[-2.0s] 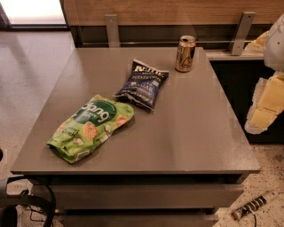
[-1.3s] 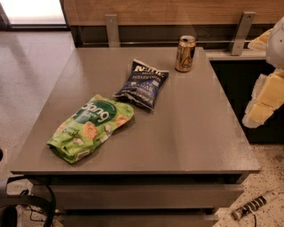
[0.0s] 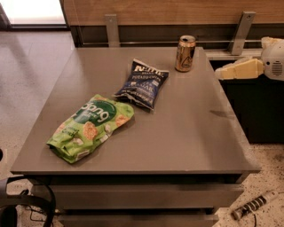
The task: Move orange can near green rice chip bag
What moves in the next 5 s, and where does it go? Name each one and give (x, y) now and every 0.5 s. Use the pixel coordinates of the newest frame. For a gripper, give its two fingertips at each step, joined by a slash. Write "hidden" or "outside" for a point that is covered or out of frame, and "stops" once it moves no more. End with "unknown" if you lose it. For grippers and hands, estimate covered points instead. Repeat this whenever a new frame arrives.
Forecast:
orange can: (185, 54) (185, 54) (185, 54) (185, 54) (185, 54) (185, 54) (185, 54) (183, 55) (181, 55) (182, 53) (186, 48)
robot gripper: (217, 74)/(262, 41) (211, 64)/(260, 36) (201, 63)/(244, 39) (190, 63)/(228, 40) (178, 62)/(211, 41) (174, 59)/(202, 42) (171, 56)/(189, 42) (174, 52)/(180, 45) (172, 52)/(179, 45) (173, 50)/(179, 43) (177, 45)/(183, 38)

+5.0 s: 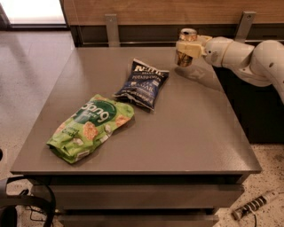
orange can: (186, 48) (196, 42) (202, 38) (191, 47) (179, 60) (166, 74) (153, 89) (152, 101) (151, 110) (148, 113) (147, 115)
robot gripper: (177, 45)/(183, 38) (186, 40)/(192, 32) (192, 35)/(198, 27) (179, 44)/(186, 35) (166, 58)/(174, 47) (152, 74)/(161, 61) (139, 90)/(149, 75) (138, 102)/(148, 87) (137, 110)/(147, 95) (135, 114)/(145, 99) (134, 115)/(144, 101)

